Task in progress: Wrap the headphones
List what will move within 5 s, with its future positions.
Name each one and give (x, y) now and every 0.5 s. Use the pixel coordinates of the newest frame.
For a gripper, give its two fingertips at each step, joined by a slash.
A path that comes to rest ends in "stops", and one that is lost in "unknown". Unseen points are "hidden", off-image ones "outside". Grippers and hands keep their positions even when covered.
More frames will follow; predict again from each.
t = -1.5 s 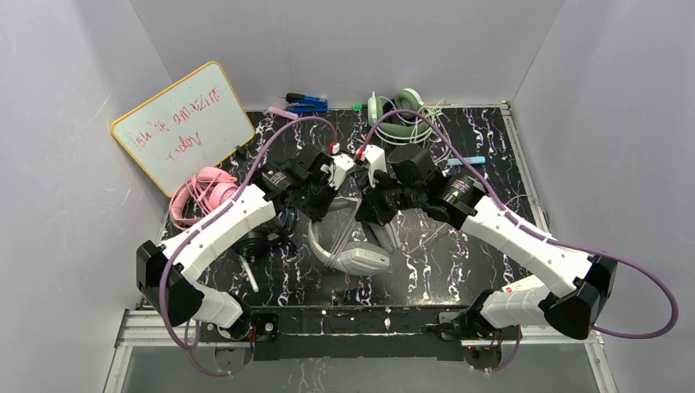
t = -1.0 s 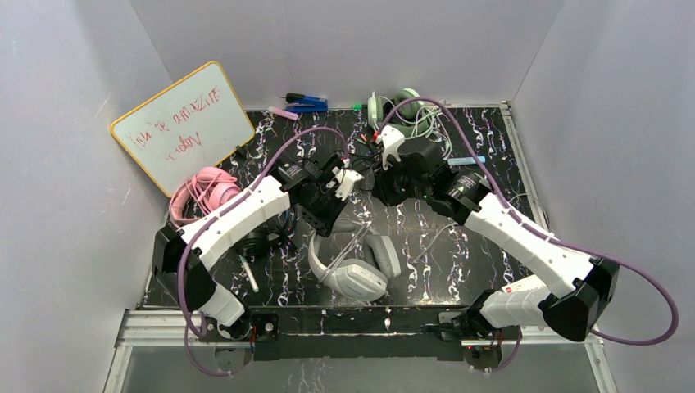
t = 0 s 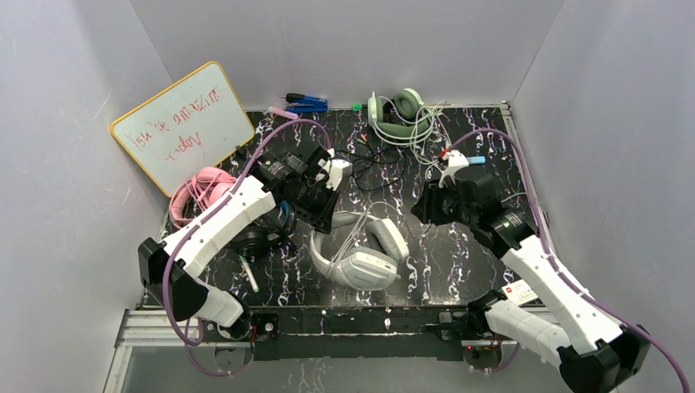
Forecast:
white headphones with cable: (358, 252) (362, 242) (366, 232) (365, 205) (363, 172) (360, 139) (354, 148) (345, 176) (336, 204) (340, 228) (349, 244)
robot's left gripper: (328, 231)/(330, 232) (330, 222)/(332, 223) (333, 220)/(335, 220) (343, 194)/(346, 194) (341, 162)/(344, 161) (327, 145)/(329, 144) (296, 161)/(299, 159) (285, 173)/(288, 172) (296, 195)/(298, 196) (313, 204)/(316, 205) (319, 215)/(321, 217)
robot's right gripper: (412, 209)/(423, 207) (403, 222)/(424, 217) (396, 208)/(408, 204) (379, 228)/(381, 227) (370, 241)/(372, 240) (357, 271)/(357, 269) (340, 259)/(341, 258) (338, 246)/(338, 246) (342, 226)/(342, 226) (363, 212)/(364, 212) (382, 192)/(383, 191)

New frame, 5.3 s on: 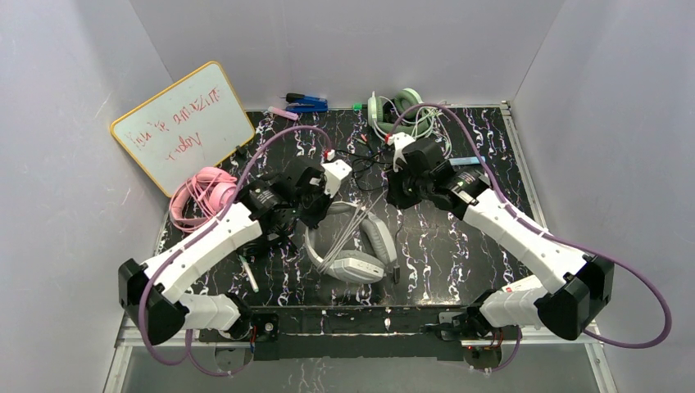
white headphones with cable: (352, 243) (365, 235) (384, 198) (388, 177) (389, 174) (390, 171) (390, 169) (390, 168) (390, 168) (388, 170) (385, 171)
robot's left gripper: (323, 215)/(325, 217) (337, 210)/(339, 211) (356, 185)/(358, 185) (356, 172)/(358, 172) (357, 171)/(359, 171) (358, 169)/(360, 168) (358, 169)/(360, 168) (358, 167)/(360, 166) (358, 166)/(360, 166) (358, 165)/(360, 164) (348, 170)/(350, 170)
robot's right gripper: (388, 198)/(390, 198) (380, 198)/(382, 198) (375, 207)/(376, 207) (375, 215)/(376, 214) (376, 215)/(378, 214) (380, 207)/(391, 202) (371, 204)/(382, 198) (365, 186)/(385, 177) (363, 188)/(382, 178) (363, 181)/(365, 180) (385, 172)/(385, 172)

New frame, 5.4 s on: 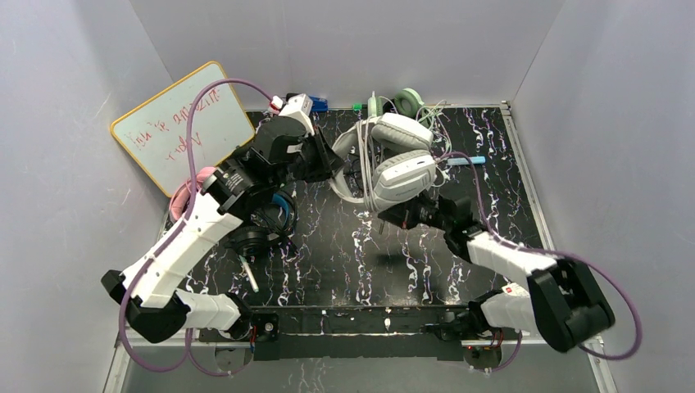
white headphones with cable: (382, 163) (375, 153) (369, 174) (367, 192) (366, 204) (369, 211) (375, 220) (379, 230) stops
robot's left gripper: (340, 161)/(342, 161) (326, 157)/(329, 156) (325, 171)/(328, 171) (328, 190)/(331, 190) (332, 203)/(334, 203) (336, 208)/(338, 208) (342, 218)/(344, 218) stops
robot's right gripper: (379, 213)/(379, 213) (372, 239)/(372, 239) (370, 231)/(370, 231) (361, 220)/(361, 220) (360, 219)/(362, 220) (359, 213)/(363, 217) (356, 202)/(365, 210) (358, 203)/(364, 205) (349, 193)/(358, 192) (368, 208)/(374, 208) (370, 215)/(373, 215)

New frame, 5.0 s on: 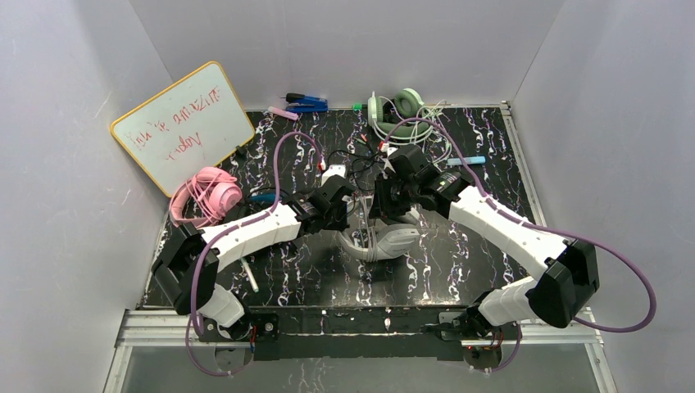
white headphones with cable: (379, 229) (379, 229) (378, 230) (377, 230) (371, 232) (353, 242) (341, 254) (356, 243) (363, 238) stops
robot's left gripper: (341, 221)/(343, 221) (341, 221)/(343, 221) (339, 222)/(342, 222) (339, 222)/(342, 222) (337, 221)/(339, 221) (313, 229)/(316, 229) (301, 248)/(303, 248) (322, 229)/(330, 230) (293, 200)/(325, 200) (239, 191)/(271, 186) (229, 189)/(260, 185)
robot's right gripper: (370, 215)/(373, 215) (370, 220)/(373, 220) (367, 227)/(369, 226) (370, 212)/(375, 211) (377, 207)/(383, 206) (390, 203)/(397, 202) (393, 211)/(400, 209) (386, 218)/(415, 210) (398, 201)/(427, 196) (430, 180)/(460, 179) (445, 195)/(472, 197)

